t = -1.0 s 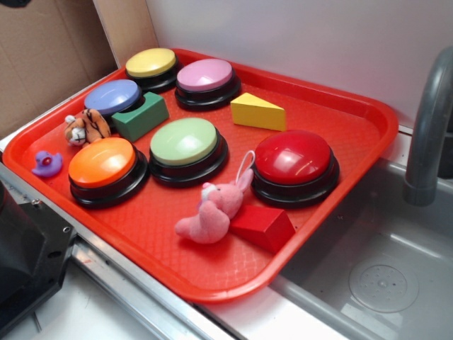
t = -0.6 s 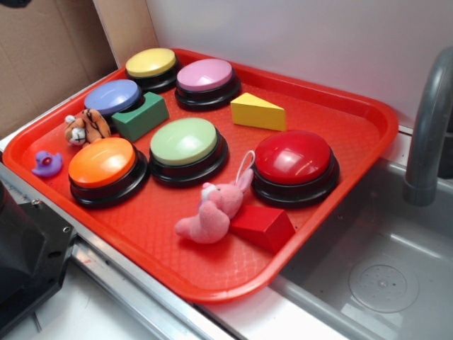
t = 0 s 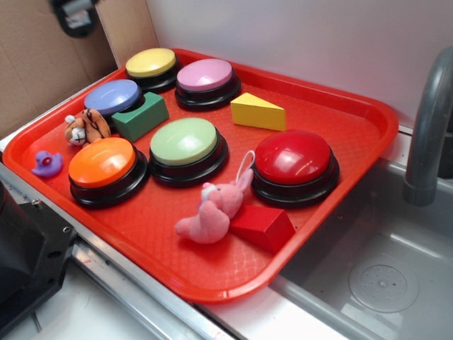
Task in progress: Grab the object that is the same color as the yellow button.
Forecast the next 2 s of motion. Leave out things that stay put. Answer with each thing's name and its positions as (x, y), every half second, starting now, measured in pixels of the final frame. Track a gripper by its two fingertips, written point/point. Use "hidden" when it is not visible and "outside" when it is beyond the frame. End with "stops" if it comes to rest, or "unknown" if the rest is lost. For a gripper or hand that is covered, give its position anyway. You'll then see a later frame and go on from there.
robot's right gripper: outside/(92, 31) (175, 11)/(168, 48) (231, 55)/(216, 88) (270, 97)/(253, 126) (279, 107)/(265, 131)

